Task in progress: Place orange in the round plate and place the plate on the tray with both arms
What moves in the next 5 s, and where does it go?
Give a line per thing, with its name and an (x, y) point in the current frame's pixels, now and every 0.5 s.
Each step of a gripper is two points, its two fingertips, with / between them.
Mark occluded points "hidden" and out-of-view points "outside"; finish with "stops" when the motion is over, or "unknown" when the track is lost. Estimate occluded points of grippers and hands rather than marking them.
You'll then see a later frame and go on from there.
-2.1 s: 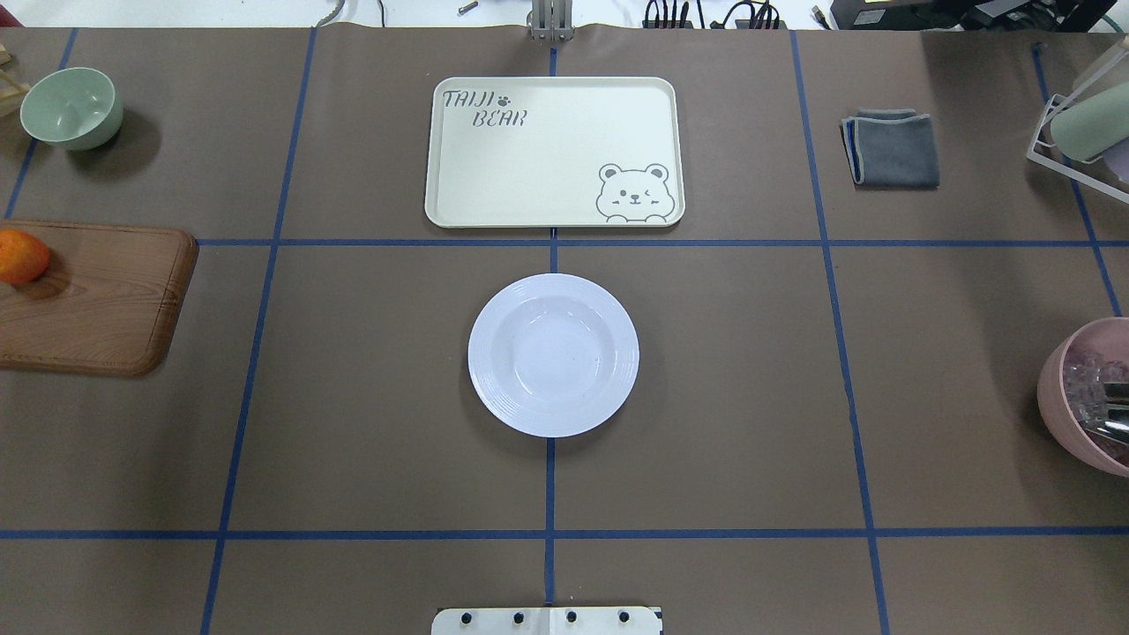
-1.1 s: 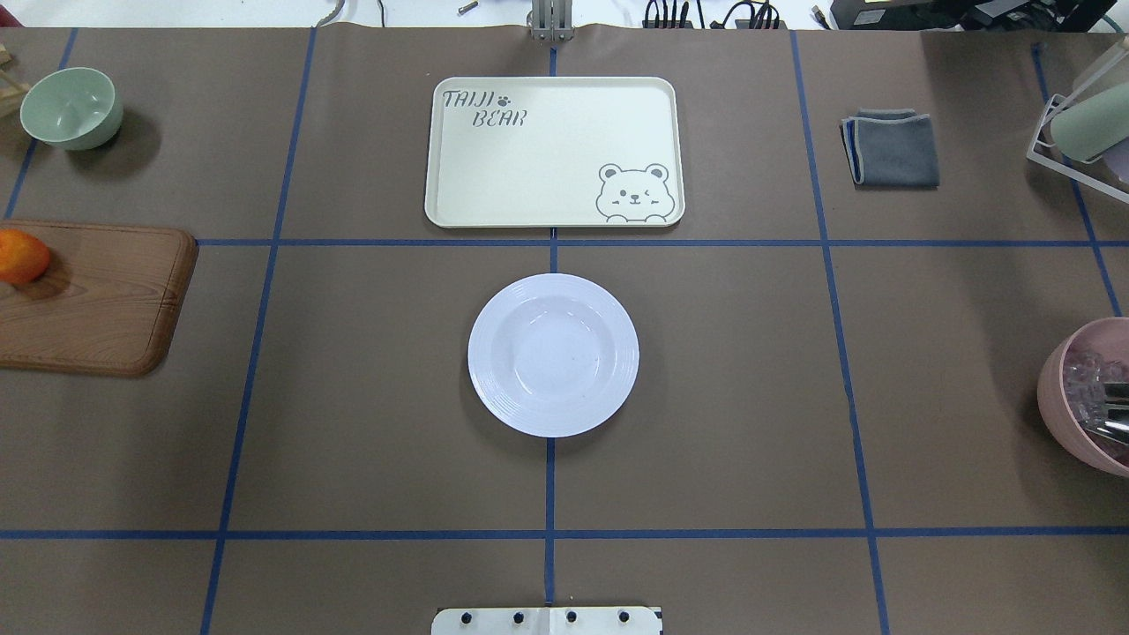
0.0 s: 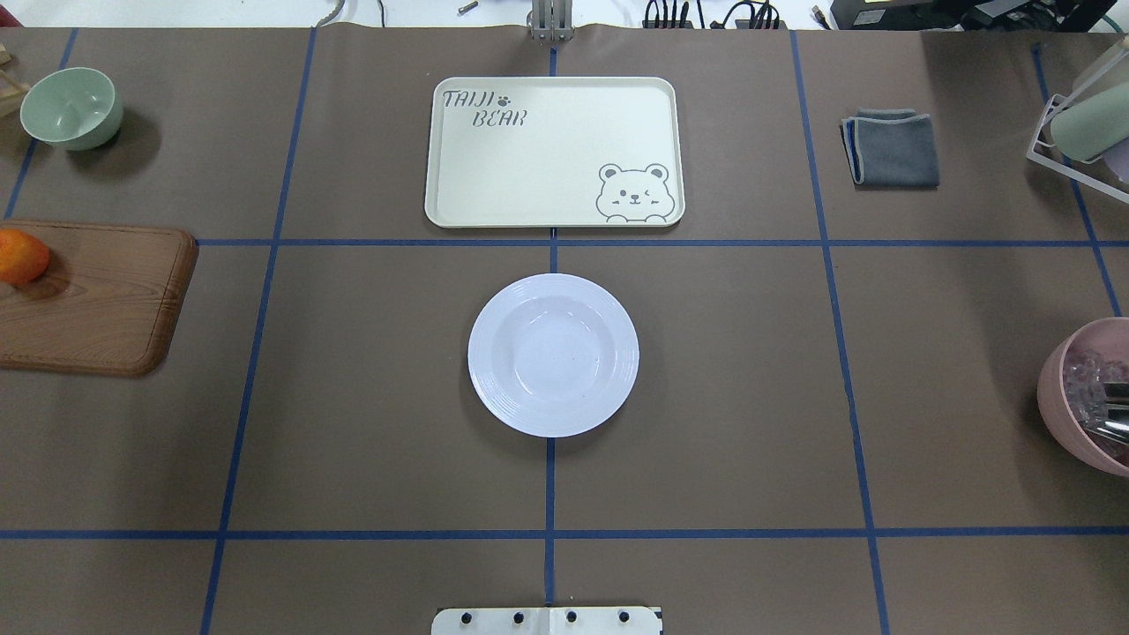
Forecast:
orange: (19, 258) (19, 258) (19, 258) (19, 258) (19, 258) (19, 258) (33, 242) (78, 222) (232, 220) (401, 262) (510, 308)
robot's left gripper: outside outside outside outside/(3, 257) outside/(27, 262) outside/(39, 267) outside/(37, 269) (46, 212)/(93, 219) (216, 219)/(268, 214) (385, 273)/(440, 264) (486, 311)/(539, 302)
robot's right gripper: outside outside outside outside outside outside outside outside (1116, 247)/outside (1074, 251)/(1123, 225) (1013, 254)/(1063, 233)

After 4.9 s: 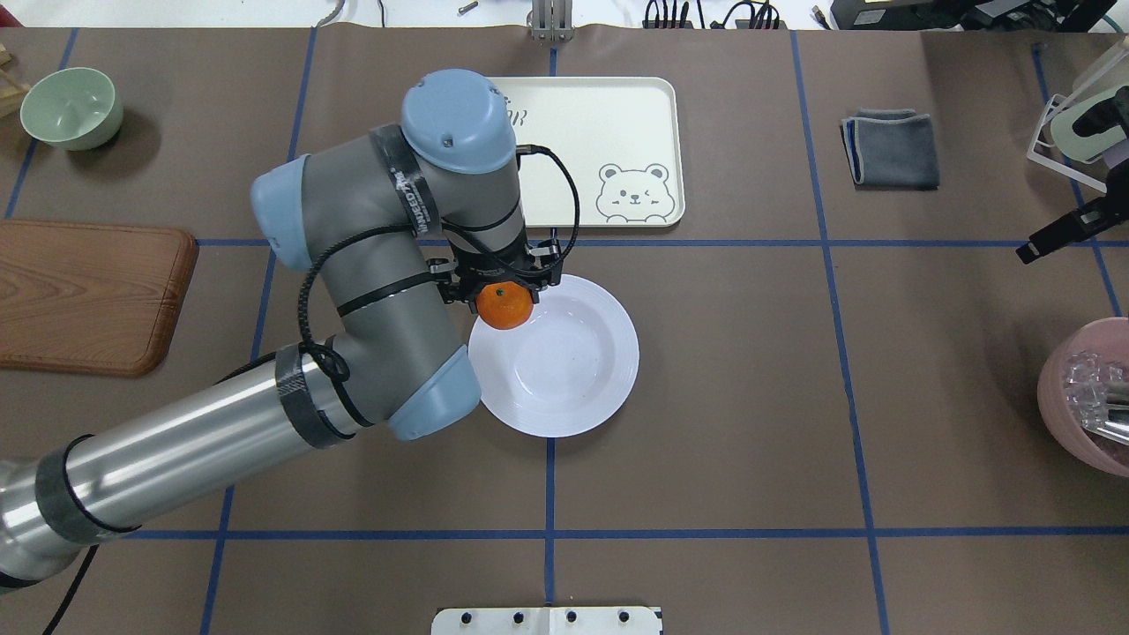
orange: (505, 303) (536, 332) (547, 341) (554, 341) stops
robot's left gripper: (475, 304)/(529, 296) (512, 333)/(562, 326) (519, 342)/(570, 336) (529, 343)/(579, 336) (523, 341)/(586, 334) (492, 311)/(560, 300) (390, 270)/(461, 257) (329, 235)/(401, 218) (248, 207)/(321, 195) (198, 198)/(272, 190) (190, 201)/(264, 193)
robot's right gripper: (1022, 256)/(1072, 233) (966, 249)/(1018, 232) (933, 255)/(986, 242) (894, 259)/(948, 250) (856, 260)/(912, 254) (795, 265)/(852, 265) (718, 296)/(773, 303) (662, 314)/(711, 330) (626, 329)/(662, 354) (610, 343)/(640, 373) (613, 348)/(642, 378)

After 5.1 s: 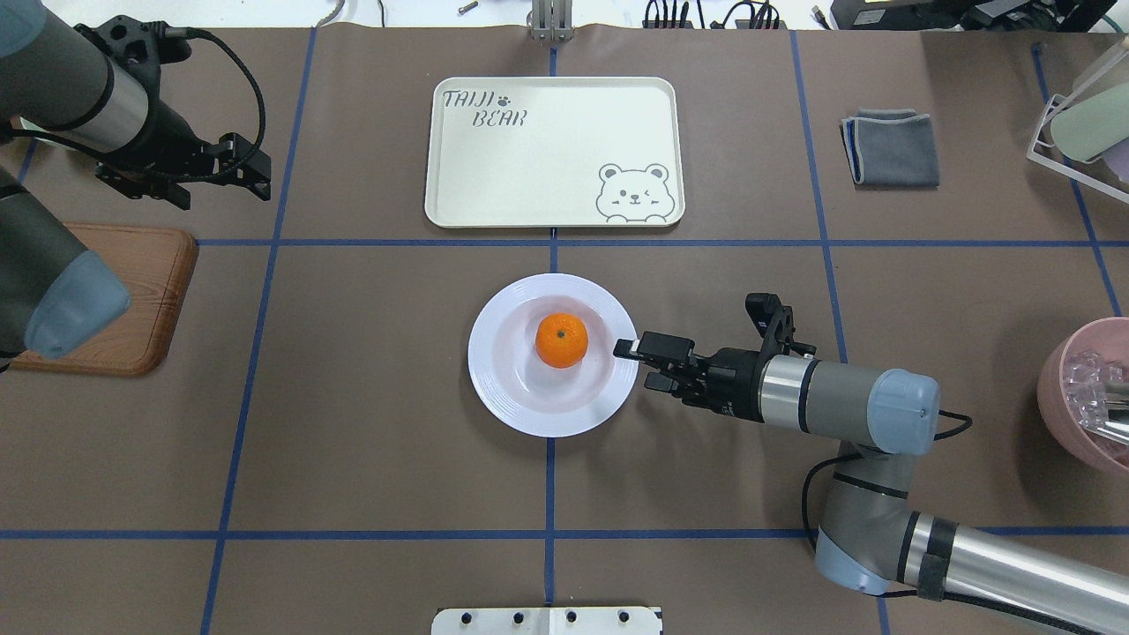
orange: (561, 340) (561, 340) (561, 340) (550, 334) (542, 329) (541, 310) (543, 277) (555, 208) (558, 147) (557, 122) (554, 124)
round white plate: (554, 355) (554, 355) (554, 355) (542, 350) (534, 345) (533, 326) (534, 293) (552, 224) (562, 162) (563, 137) (557, 140)
robot's left gripper: (190, 201)/(264, 193) (189, 202)/(263, 194) (188, 201)/(262, 193) (189, 201)/(263, 193) (189, 200)/(263, 192) (188, 199)/(263, 192) (187, 197)/(262, 189) (180, 190)/(256, 182) (173, 186)/(250, 177) (161, 178)/(240, 169) (160, 177)/(238, 167)
robot's right gripper: (614, 349)/(643, 378) (608, 343)/(637, 373) (596, 340)/(625, 369) (589, 341)/(609, 363) (592, 347)/(596, 352) (588, 342)/(590, 343) (590, 309)/(591, 311) (610, 217)/(611, 219) (607, 167)/(608, 170) (600, 142)/(601, 145) (593, 147)/(593, 150)

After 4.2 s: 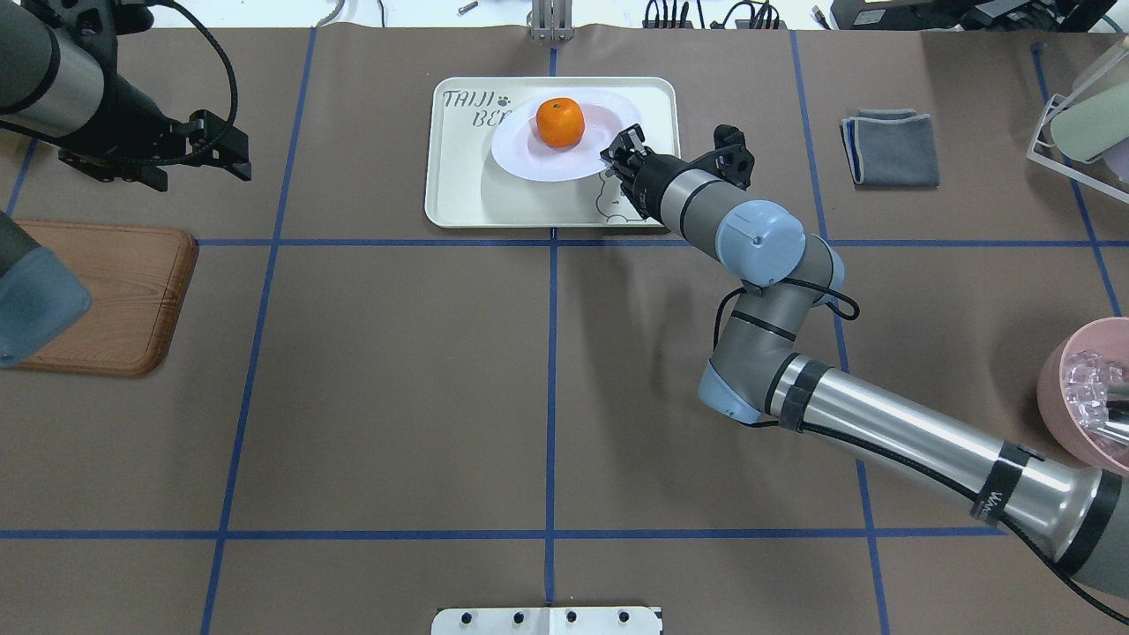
robot's left gripper: (167, 182)/(245, 173) (160, 177)/(239, 168) (159, 177)/(237, 167) (158, 178)/(236, 168) (155, 182)/(233, 172) (152, 185)/(231, 175) (148, 183)/(226, 175) (82, 168)/(162, 176) (5, 150)/(84, 171) outside outside
robot's right gripper: (605, 153)/(606, 156) (598, 140)/(599, 143) (589, 153)/(590, 156) (576, 157)/(585, 190) (583, 189)/(601, 241) (602, 222)/(624, 273) (644, 229)/(682, 271) (733, 218)/(782, 240) (862, 206)/(916, 206) (985, 187)/(1043, 171) (1090, 177)/outside

